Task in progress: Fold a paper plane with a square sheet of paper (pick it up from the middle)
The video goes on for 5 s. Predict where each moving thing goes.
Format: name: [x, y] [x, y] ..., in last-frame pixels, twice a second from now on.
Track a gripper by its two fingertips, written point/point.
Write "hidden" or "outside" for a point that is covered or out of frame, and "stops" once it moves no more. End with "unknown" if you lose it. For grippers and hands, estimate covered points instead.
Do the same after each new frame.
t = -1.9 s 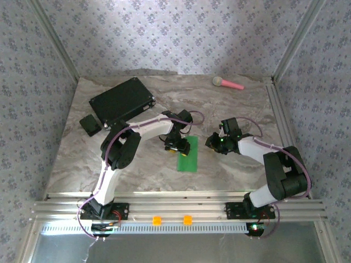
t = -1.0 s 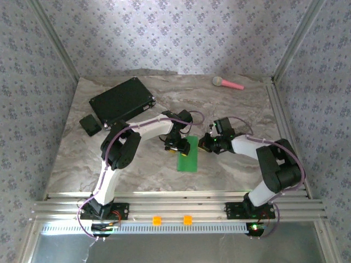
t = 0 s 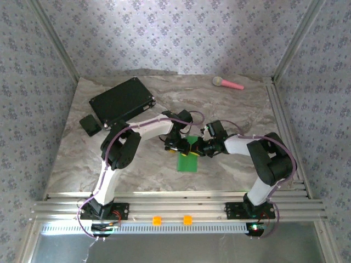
robot's left gripper: [174, 153]/[184, 155] [174, 152]/[184, 154] [177, 133]/[183, 132] [188, 141]/[188, 141] [189, 143]/[189, 143] [182, 147]/[182, 147] [183, 139]/[183, 139] [178, 135]/[178, 135] [173, 128]/[173, 128] [188, 146]/[188, 146] [183, 151]/[183, 151]

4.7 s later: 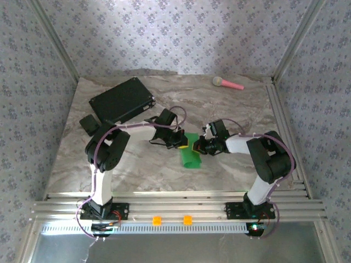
robot's left gripper: [187, 146]/[187, 146] [181, 151]/[181, 151] [187, 150]/[187, 150] [180, 157]/[180, 157] [187, 152]/[187, 152] [184, 161]/[184, 161] [187, 156]/[187, 156] [183, 164]/[183, 164] [182, 165]/[182, 165] [187, 165]/[188, 165] [182, 170]/[182, 171]

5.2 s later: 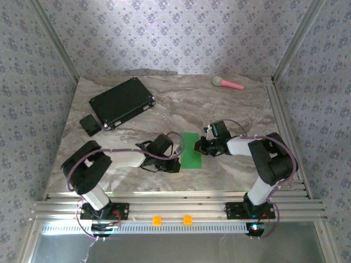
robot's left gripper: [179, 170]/[179, 170] [174, 145]/[175, 145] [183, 131]/[183, 131] [185, 133]/[185, 133] [184, 136]/[184, 135] [184, 136]/[184, 136] [184, 136]/[184, 136] [184, 136]/[185, 136] [184, 136]/[185, 136] [186, 137]/[186, 137] [184, 136]/[189, 135]
robot's right gripper: [195, 149]/[195, 149] [193, 144]/[194, 145] [204, 150]/[207, 151] [198, 155]/[203, 158] [197, 161]/[203, 164] [197, 164]/[202, 167] [197, 164]/[202, 168] [196, 155]/[201, 159] [197, 150]/[199, 152] stops

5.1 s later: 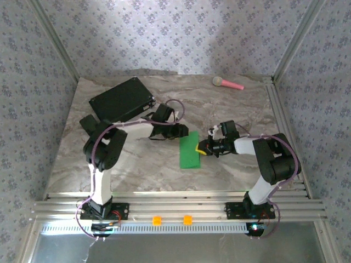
green sheet of paper: [190, 150] [189, 147] [188, 144] [188, 144] [188, 144] [188, 144] [188, 144] [188, 144] [190, 141] [195, 143] [196, 144]
robot's left gripper: [182, 136]/[188, 134] [185, 147]/[195, 151] [189, 154]/[198, 166] [189, 151]/[195, 160] [190, 151]/[195, 158] [190, 152]/[194, 157] [190, 153]/[193, 157] [189, 156]/[190, 156] [190, 149]/[190, 149] [198, 150]/[198, 150] [197, 151]/[198, 151]
robot's right gripper: [196, 149]/[196, 150] [195, 144]/[195, 144] [195, 144]/[195, 144] [195, 144]/[195, 144] [194, 144]/[195, 144] [194, 144]/[195, 144] [194, 144]/[195, 144] [195, 143]/[197, 144] [210, 140]/[212, 143] [209, 143]/[211, 145] [202, 152]/[202, 152]

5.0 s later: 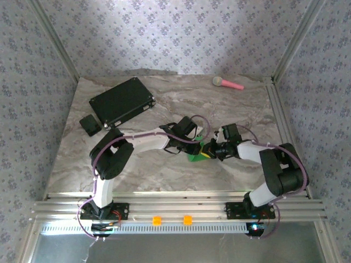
robot's left gripper: [197, 151]/[198, 151] [195, 150]/[198, 151] [194, 147]/[198, 150] [195, 146]/[199, 148] [194, 145]/[195, 146] stops

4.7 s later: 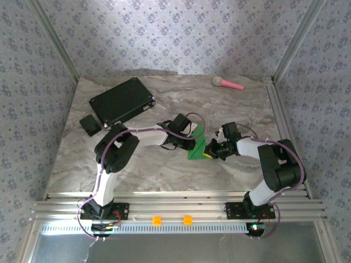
robot's right gripper: [204, 153]/[204, 154] [204, 151]/[204, 152] [199, 143]/[199, 143] [200, 145]/[200, 145] [202, 141]/[202, 142] [207, 141]/[207, 142] [201, 141]/[201, 141] [204, 139]/[204, 139] [200, 145]/[201, 145] stops

